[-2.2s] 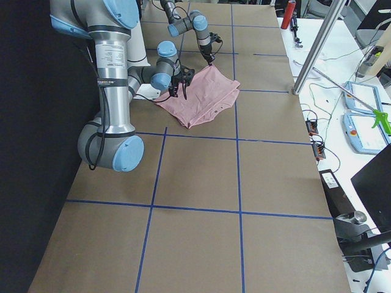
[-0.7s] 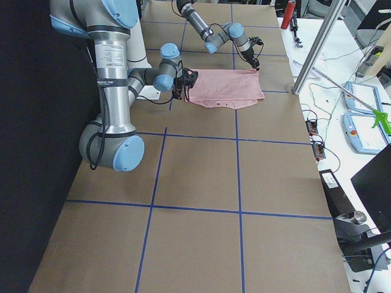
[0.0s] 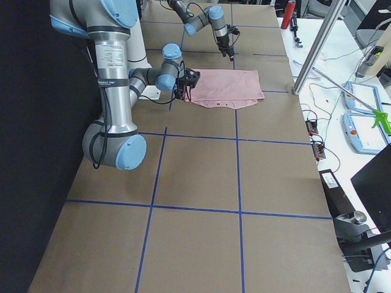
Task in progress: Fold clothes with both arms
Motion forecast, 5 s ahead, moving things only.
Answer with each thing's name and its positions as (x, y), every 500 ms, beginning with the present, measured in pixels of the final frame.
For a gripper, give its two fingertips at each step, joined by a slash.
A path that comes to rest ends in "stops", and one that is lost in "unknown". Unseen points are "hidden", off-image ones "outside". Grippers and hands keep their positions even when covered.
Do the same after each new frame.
robot's left gripper: (224, 58)/(230, 62) (194, 64)/(203, 69) (182, 68)/(191, 72) (181, 68)/(189, 73) (183, 71)/(187, 73) (185, 72)/(185, 72) (186, 71)/(186, 71) stops
robot's right gripper: (189, 87)/(183, 99) (190, 87)/(183, 100) (190, 88)/(184, 100) (190, 87)/(184, 99) (191, 87)/(185, 99) (191, 87)/(185, 100) (192, 89)/(186, 101) (197, 91)/(190, 102) (198, 92)/(192, 102) (198, 94)/(192, 103) (197, 95)/(191, 104)

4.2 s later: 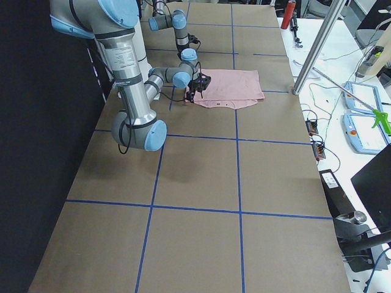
robot's left gripper: (186, 68)/(186, 68) (186, 68)/(187, 68) (186, 68)/(186, 68) (186, 68)/(186, 68) (186, 68)/(186, 68) (186, 68)/(186, 68) (185, 68)/(185, 68) (174, 64)/(174, 64) (173, 59)/(173, 60) (193, 53)/(194, 53) (200, 56)/(200, 56)
robot's right gripper: (198, 93)/(192, 102) (197, 94)/(191, 104) (196, 95)/(190, 104) (196, 96)/(190, 104) (194, 100)/(193, 102) (194, 100)/(193, 101) (193, 97)/(193, 98) (188, 94)/(188, 94) (183, 90)/(183, 91) (200, 86)/(200, 86) (213, 86)/(213, 87)

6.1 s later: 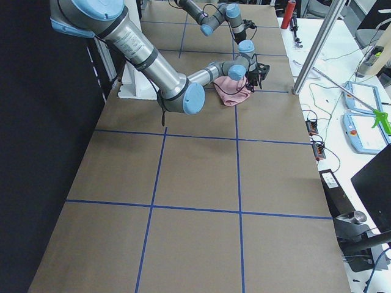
robot's left gripper: (244, 54)/(246, 55) (241, 48)/(248, 53) (234, 34)/(239, 38) (231, 9)/(232, 14) outside outside outside/(218, 2) stops
robot's right gripper: (255, 87)/(252, 92) (261, 83)/(257, 94) (263, 101)/(260, 114) (247, 146)/(249, 162) (217, 183)/(219, 205) (210, 186)/(211, 208) (210, 183)/(212, 205) (209, 183)/(210, 206) (208, 187)/(209, 210) stops

